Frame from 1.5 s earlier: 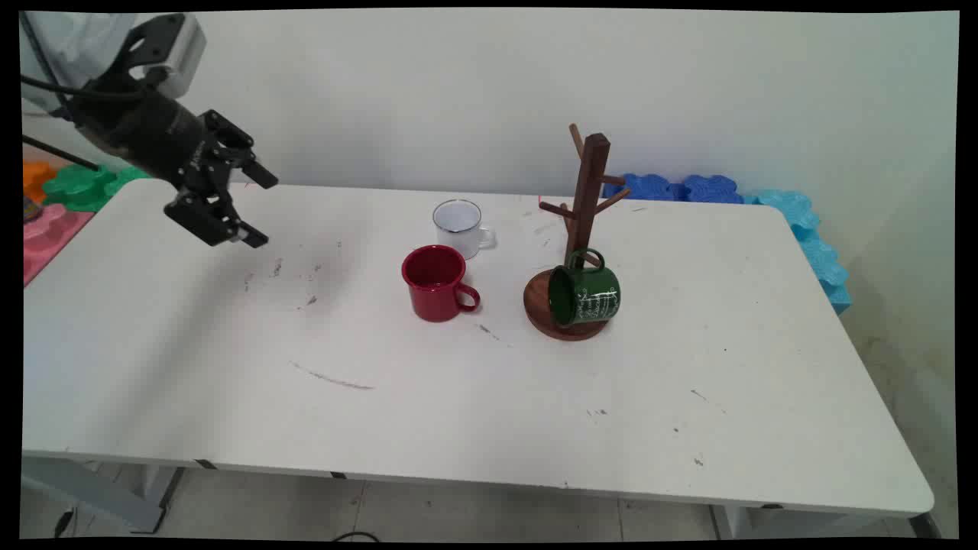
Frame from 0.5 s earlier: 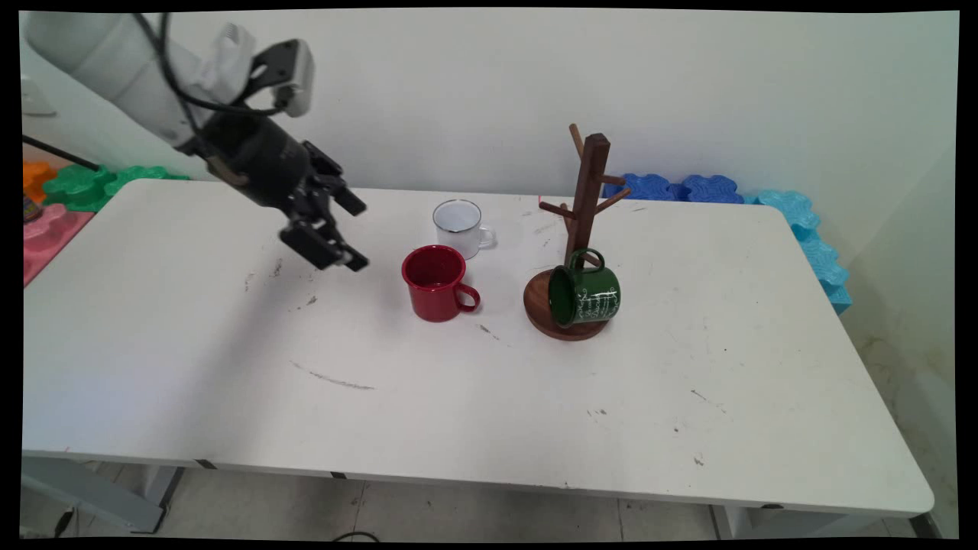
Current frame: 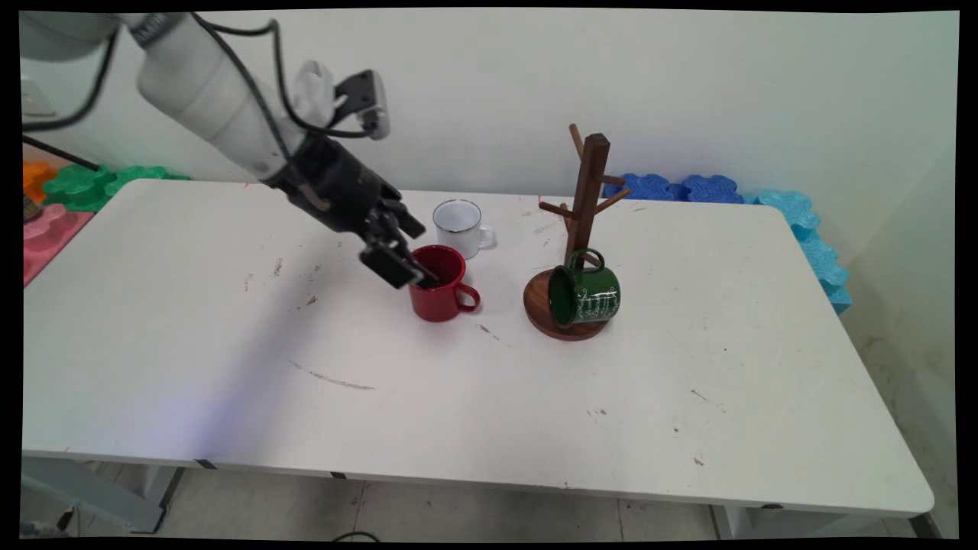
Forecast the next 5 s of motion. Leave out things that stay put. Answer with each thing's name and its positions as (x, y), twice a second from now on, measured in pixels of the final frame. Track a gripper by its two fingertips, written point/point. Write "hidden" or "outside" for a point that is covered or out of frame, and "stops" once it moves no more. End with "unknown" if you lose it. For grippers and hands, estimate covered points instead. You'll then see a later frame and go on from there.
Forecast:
green mug: (584, 292) (584, 292) (584, 292) (584, 292) (584, 292) (584, 292) (584, 292) (584, 292) (585, 292) (601, 293) (604, 295)
robot gripper: (436, 284)/(422, 232) (480, 295)/(463, 248) (525, 305)/(504, 263) (568, 315)/(544, 278) (591, 315)/(564, 281) (603, 315)/(575, 281) (612, 313)/(584, 281) (617, 313)/(590, 281) (617, 310)/(597, 287) (612, 309)/(606, 300) (611, 310)/(607, 302)

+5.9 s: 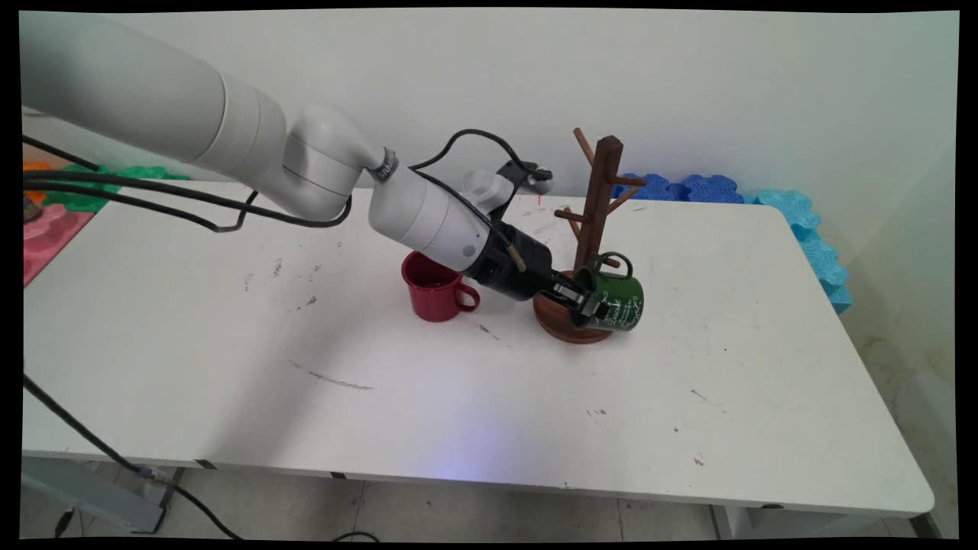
green mug: (608, 298) (611, 302) (618, 317) (597, 318) (571, 317) (544, 315) (512, 309) (489, 311) (471, 317) (458, 327) (449, 335)
robot gripper: (611, 312)/(607, 304) (611, 319)/(608, 311) (613, 327)/(611, 320) (586, 326)/(587, 319) (556, 324)/(559, 318) (525, 321)/(530, 315) (494, 317)/(499, 311) (469, 320)/(473, 314) (449, 326)/(455, 320) (434, 337)/(440, 331) (425, 345)/(431, 339)

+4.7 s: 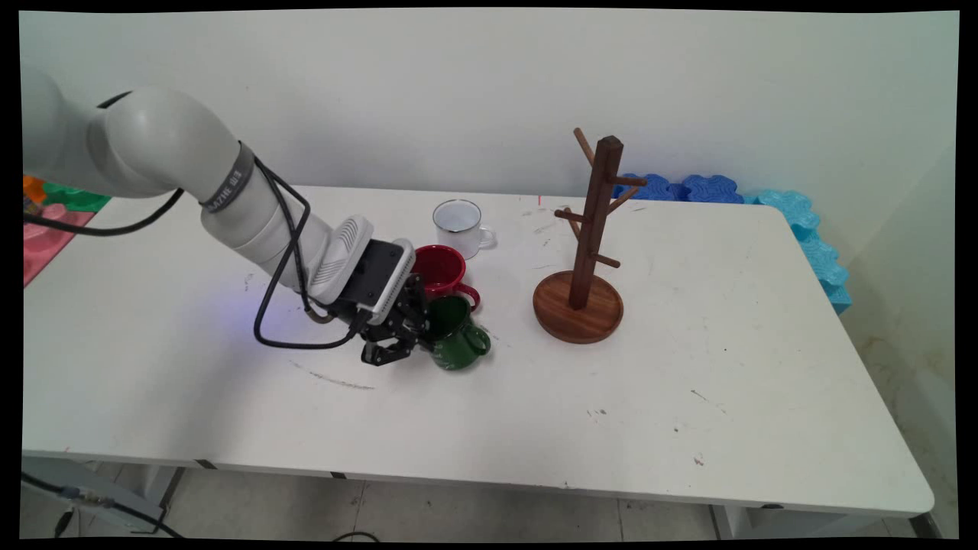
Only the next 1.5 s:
robot gripper: (428, 344)/(434, 338) (422, 347)/(428, 340) (419, 351)/(428, 339) (407, 367)/(431, 329)

